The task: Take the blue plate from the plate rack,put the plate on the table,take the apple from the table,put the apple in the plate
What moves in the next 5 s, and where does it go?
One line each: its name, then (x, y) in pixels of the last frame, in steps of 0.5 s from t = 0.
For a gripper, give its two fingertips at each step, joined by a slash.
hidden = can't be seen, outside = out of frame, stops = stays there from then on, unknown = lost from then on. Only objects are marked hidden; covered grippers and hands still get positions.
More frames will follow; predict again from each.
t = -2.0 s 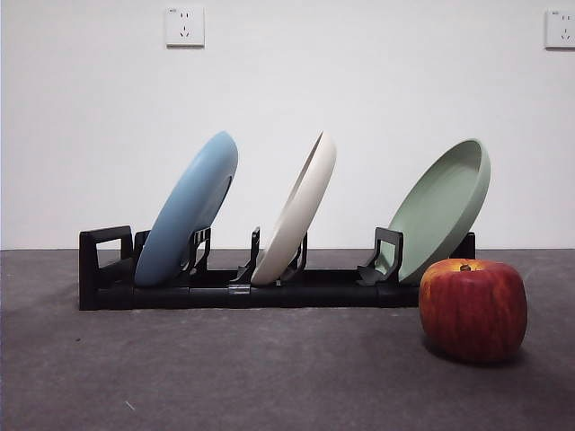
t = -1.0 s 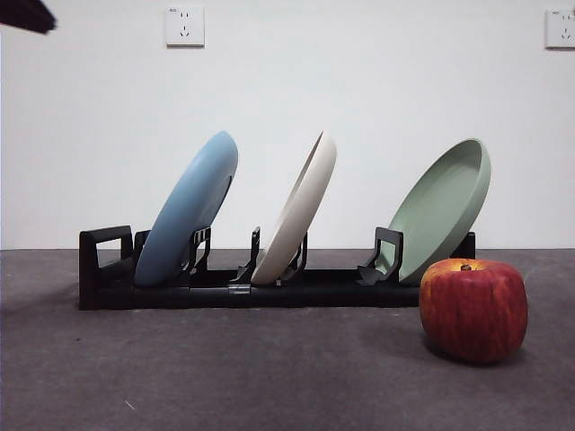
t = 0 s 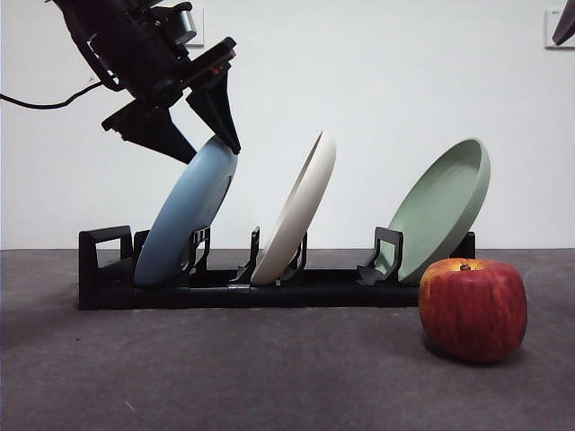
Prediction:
blue plate: (187, 208) (195, 123) (159, 29) (185, 125) (229, 315) (229, 344) stops
red apple: (473, 311) (473, 311) (473, 311) (473, 311) (473, 311) (473, 311) (473, 311) (475, 311) (343, 193) (280, 249) (261, 302)
left gripper: (199, 164)/(237, 152) (217, 73)/(236, 67) outside (246, 72)/(256, 84) (287, 319)/(286, 339) (290, 214)/(350, 267) outside outside outside outside outside
right gripper: (553, 40)/(557, 45) (553, 40)/(557, 45) (554, 40)/(558, 46) (554, 40)/(558, 46) (554, 40)/(558, 46) (525, 41)/(570, 70) (423, 204)/(516, 218) (428, 332)/(524, 309) (295, 208)/(384, 206) (233, 270)/(323, 258) (214, 314)/(307, 296)

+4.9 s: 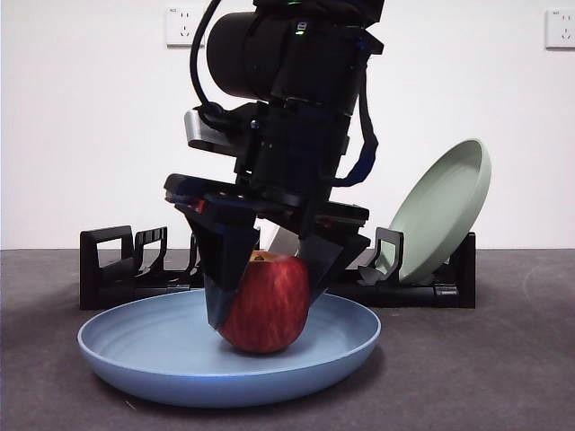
left gripper: outside outside outside outside (143, 135)/(136, 144) (147, 142)/(139, 152) (74, 38)/(66, 48) outside outside outside outside
right gripper: (215, 328)/(306, 306) (211, 218)/(312, 225) (307, 57)/(377, 76) outside (453, 132)/(458, 140) (453, 132)/(458, 140) (453, 132)/(458, 140) (453, 132)/(458, 140) (453, 132)/(458, 140) (455, 131)/(460, 139) (549, 84)/(553, 92)

